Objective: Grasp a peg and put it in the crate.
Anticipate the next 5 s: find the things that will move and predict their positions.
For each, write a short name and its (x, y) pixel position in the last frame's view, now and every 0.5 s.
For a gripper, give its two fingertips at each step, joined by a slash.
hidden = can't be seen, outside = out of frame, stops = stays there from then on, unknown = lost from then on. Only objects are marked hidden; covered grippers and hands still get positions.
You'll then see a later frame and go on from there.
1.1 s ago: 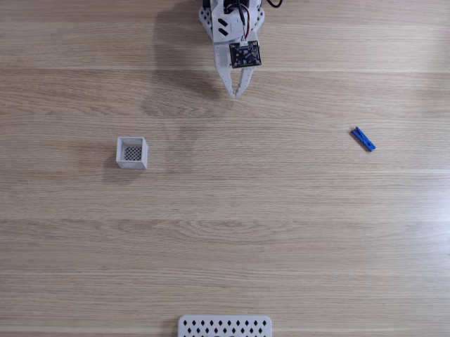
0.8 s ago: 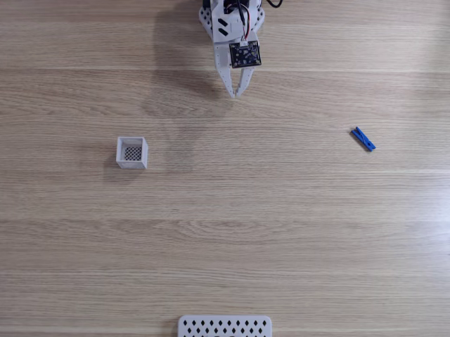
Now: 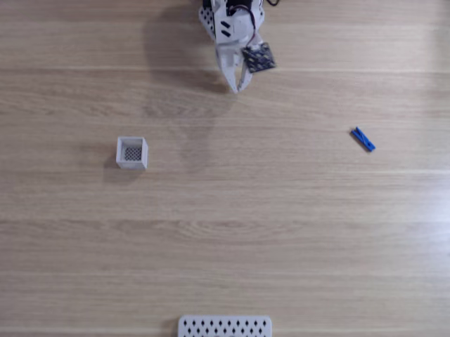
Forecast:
blue clothes peg: (364, 139) (364, 139) (364, 139) (364, 139) (364, 139) (364, 139) (354, 141) (253, 158) (155, 165) (121, 154) (117, 151)
gripper: (239, 89)/(239, 89) (270, 89)/(270, 89) (355, 93)/(355, 93) (375, 116)/(378, 114) (365, 136)/(378, 127) (360, 141)/(373, 133) (354, 136)/(357, 134) (281, 170)/(286, 169) (115, 158)/(119, 160) (111, 153)/(114, 155) (118, 151)/(122, 153)

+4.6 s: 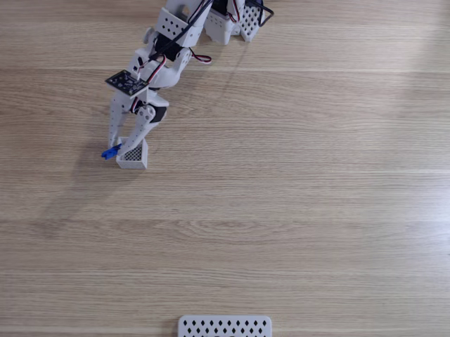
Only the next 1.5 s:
blue clothes peg: (112, 151) (119, 150) (125, 150) (130, 150)
gripper: (114, 152)/(117, 154) (119, 150)/(123, 152) (119, 151)/(133, 160) (120, 150)/(120, 150)

